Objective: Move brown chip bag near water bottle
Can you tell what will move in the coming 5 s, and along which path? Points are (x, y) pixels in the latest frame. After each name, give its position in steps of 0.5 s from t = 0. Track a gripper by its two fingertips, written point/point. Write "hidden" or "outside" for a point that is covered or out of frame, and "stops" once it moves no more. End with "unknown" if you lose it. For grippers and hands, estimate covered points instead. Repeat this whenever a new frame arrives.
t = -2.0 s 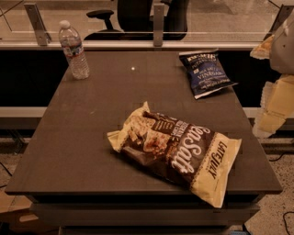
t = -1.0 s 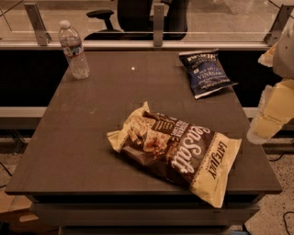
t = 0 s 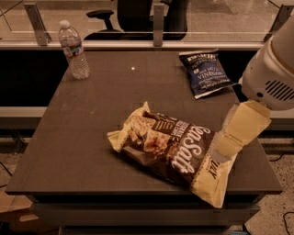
brown chip bag: (176, 151) (176, 151) (176, 151) (176, 151) (176, 151) (175, 151) (174, 150) (173, 149) (173, 149) (171, 142) (167, 124)
robot gripper with yellow fingers: (218, 160)/(240, 82) (190, 164)/(217, 89) (177, 165)/(202, 96) (168, 172)/(191, 108) (161, 176)/(183, 117) (161, 174)/(180, 126) (162, 172)/(175, 137) (163, 170)/(174, 141) (163, 168)/(173, 145) (165, 159)/(173, 141) (167, 138)/(175, 122)

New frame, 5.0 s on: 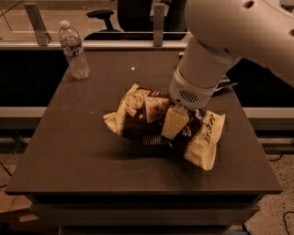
brown chip bag: (167, 124) (159, 105) (147, 90) (125, 78) (110, 68) (105, 57) (110, 45) (122, 45) (135, 46) (136, 57) (134, 68)
robot gripper with yellow fingers: (167, 138)/(175, 122) (163, 118)/(170, 104) (153, 103)/(159, 89) (131, 91)/(135, 78) (116, 80)/(118, 69) (110, 68)/(112, 59) (114, 55)/(116, 46) (124, 55)/(126, 47) (135, 56)/(136, 48) (136, 66)/(137, 58) (134, 76)/(135, 68)

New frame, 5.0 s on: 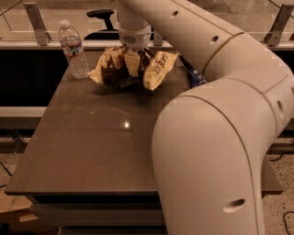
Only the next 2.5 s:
brown chip bag: (134, 68) (128, 71) (123, 74) (119, 75) (119, 75) (121, 76)
robot gripper with yellow fingers: (134, 76)/(135, 68) (129, 79)/(131, 71) (125, 81)/(126, 73) (122, 83)/(123, 75) (121, 82)/(122, 75) (116, 91)/(122, 66)

